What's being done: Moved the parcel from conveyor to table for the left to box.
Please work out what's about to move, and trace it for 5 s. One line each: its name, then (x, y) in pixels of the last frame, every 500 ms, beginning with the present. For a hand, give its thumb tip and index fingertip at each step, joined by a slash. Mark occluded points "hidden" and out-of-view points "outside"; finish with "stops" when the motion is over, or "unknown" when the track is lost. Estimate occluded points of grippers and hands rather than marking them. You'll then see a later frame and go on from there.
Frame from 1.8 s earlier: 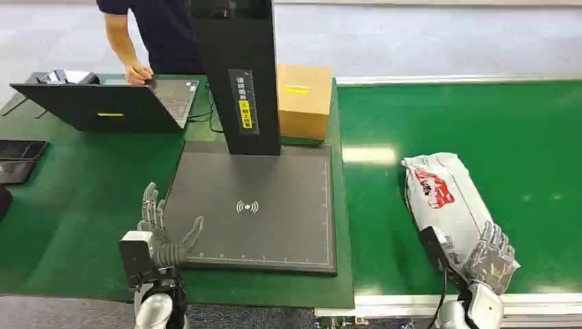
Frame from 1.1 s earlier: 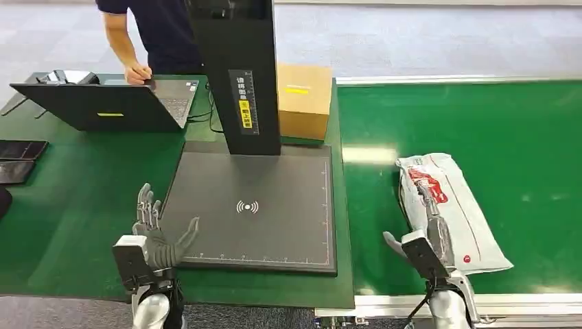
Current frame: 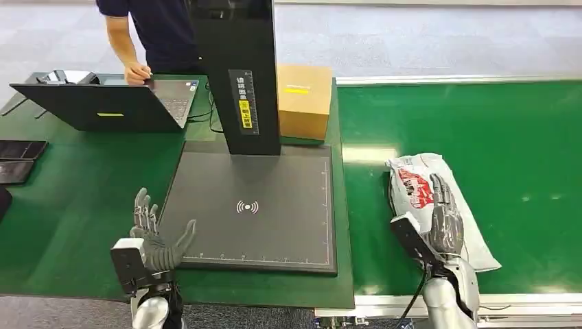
white mailer parcel with red print: (437, 214) (431, 214) (425, 213) (421, 214) (426, 213) (420, 198) (364, 176) (283, 176) (254, 180) (252, 186) (254, 194)
left robot hand: (193, 221)/(144, 189) (194, 222)/(144, 190) (194, 221)/(143, 190) (202, 220)/(152, 186) (202, 219)/(152, 185) (204, 218)/(154, 183) (207, 216)/(158, 181) (208, 215)/(159, 180) (206, 219)/(156, 186) (204, 226)/(153, 195) (199, 232)/(147, 200)
right robot hand: (403, 218)/(434, 175) (420, 227)/(454, 186) (430, 242)/(461, 216) (433, 245)/(457, 223) (436, 247)/(455, 234) (427, 241)/(442, 229) (380, 231)/(392, 206) (319, 226)/(322, 194) (296, 214)/(295, 180) (293, 217)/(296, 171) (300, 224)/(308, 171)

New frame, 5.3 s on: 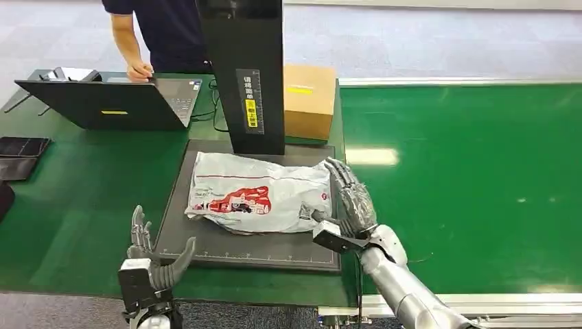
white mailer parcel with red print: (259, 194) (259, 194) (259, 194) (259, 194) (259, 194) (256, 193) (242, 191) (228, 189) (194, 197) (41, 181) (2, 223)
left robot hand: (192, 239)/(139, 206) (195, 232)/(143, 197) (200, 218)/(143, 173) (225, 209)/(180, 145) (267, 208)/(255, 138) (262, 207)/(272, 155) (251, 199)/(250, 161) (240, 190)/(228, 168) (202, 218)/(173, 182) (35, 177)/(9, 164) outside
right robot hand: (315, 214)/(326, 161) (349, 199)/(399, 142) (363, 213)/(419, 156) (356, 232)/(406, 171) (352, 249)/(389, 187) (358, 257)/(395, 196) (364, 262)/(402, 202) (370, 268)/(410, 208) (373, 273)/(415, 211) (380, 274)/(428, 214) (375, 269)/(424, 208)
human hand: (152, 68)/(150, 76) (100, 4)/(89, 3) outside outside outside outside outside outside (133, 13)/(135, 20) outside (137, 3)/(130, 1)

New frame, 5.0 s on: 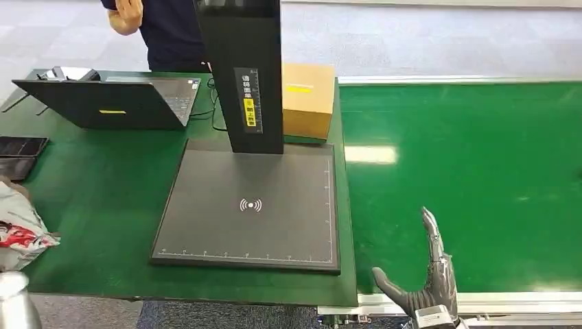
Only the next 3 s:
white mailer parcel with red print: (2, 223) (19, 198) (53, 203) (61, 209) stops
left robot hand: outside (35, 177)/(5, 168) (62, 184)/(8, 166) (102, 191)/(28, 157) (147, 207)/(83, 164) (194, 225)/(145, 174) (231, 239)/(195, 183)
right robot hand: (375, 269)/(424, 208) (363, 265)/(409, 204) (351, 260)/(392, 199) (340, 251)/(375, 189) (328, 246)/(360, 183) (317, 242)/(347, 178) (308, 239)/(336, 175)
human hand: (137, 3)/(130, 1) (137, 3)/(129, 4) (140, 3)/(131, 5) (145, 3)/(136, 5) (146, 3)/(139, 5) stops

